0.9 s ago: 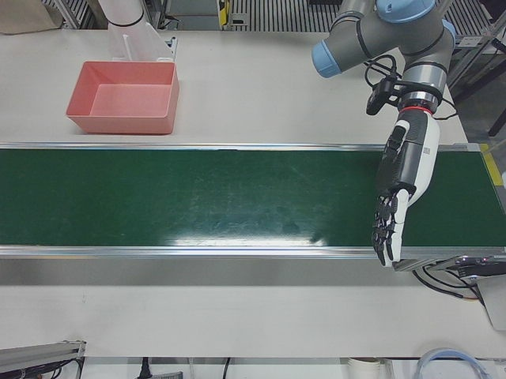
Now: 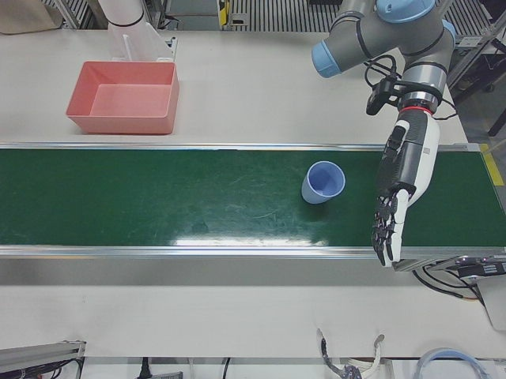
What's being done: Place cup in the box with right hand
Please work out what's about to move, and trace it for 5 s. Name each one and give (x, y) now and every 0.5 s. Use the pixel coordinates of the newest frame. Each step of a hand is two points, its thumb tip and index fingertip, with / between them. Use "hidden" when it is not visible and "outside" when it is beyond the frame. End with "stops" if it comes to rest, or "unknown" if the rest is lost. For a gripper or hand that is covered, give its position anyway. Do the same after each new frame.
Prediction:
blue plastic cup: (323, 182) (273, 181) (226, 180) (180, 179) (131, 179) (82, 179) (52, 178) hidden hidden hidden hidden

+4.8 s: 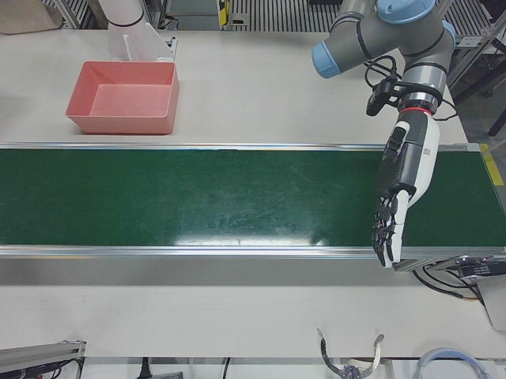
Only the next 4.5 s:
blue plastic cup: hidden hidden hidden hidden (83, 62) (89, 73) (99, 96) (107, 105) stops
left robot hand: outside outside outside outside (92, 55)/(101, 73) (92, 53)/(100, 77) (93, 48)/(98, 83) (51, 35)/(48, 73) outside outside

